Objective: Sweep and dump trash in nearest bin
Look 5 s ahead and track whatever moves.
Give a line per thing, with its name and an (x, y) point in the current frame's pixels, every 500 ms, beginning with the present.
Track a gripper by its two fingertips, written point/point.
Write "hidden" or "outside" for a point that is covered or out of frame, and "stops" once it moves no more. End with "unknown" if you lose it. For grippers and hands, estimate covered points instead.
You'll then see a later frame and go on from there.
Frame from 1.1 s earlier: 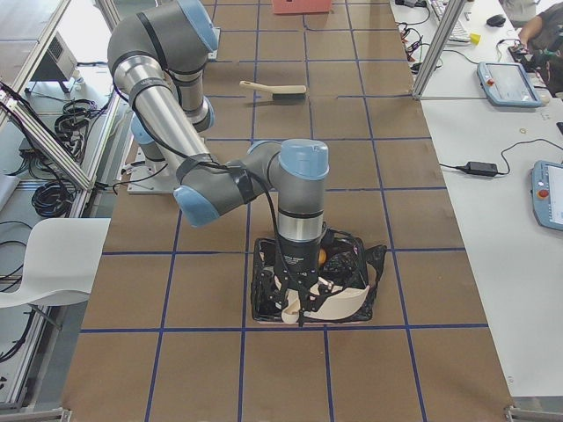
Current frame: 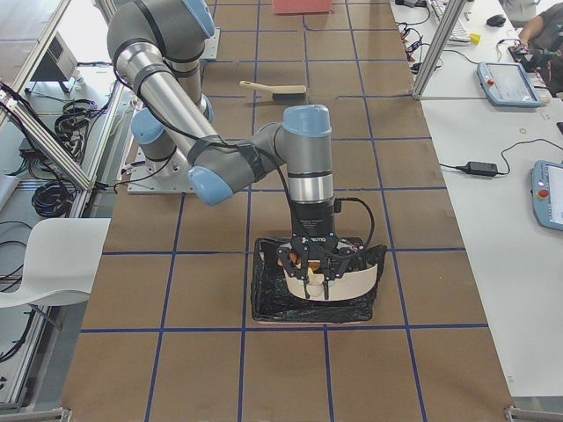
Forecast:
beige dustpan: (332, 284) (332, 280) (334, 261) (340, 238) (361, 204) (376, 174) (383, 149) (390, 125) (391, 109) (386, 100) (382, 92)
pale yellow food scrap: (310, 273) (289, 289) (279, 298) (272, 305) stops
robot's right gripper: (311, 300)/(327, 301) (328, 301)/(344, 298) (327, 288)/(343, 286) (314, 263)/(330, 263) (319, 233)/(332, 236) (340, 190)/(351, 193) (354, 153)/(363, 155) (358, 135)/(367, 137) (358, 124)/(366, 127) (356, 116)/(362, 120) (345, 102)/(350, 107)

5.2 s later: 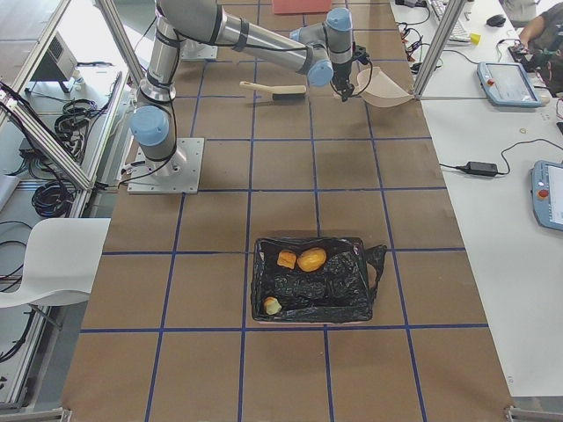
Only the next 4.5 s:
beige dustpan: (380, 89) (370, 88) (359, 86) (350, 85) stops
robot's right gripper: (340, 96)/(344, 101) (327, 86)/(330, 91) (318, 84)/(320, 89) (314, 84)/(316, 89) (313, 81)/(315, 87) (322, 79)/(327, 94) (340, 98)/(344, 115) (325, 95)/(327, 114) (294, 63)/(296, 81) (295, 61)/(298, 79)

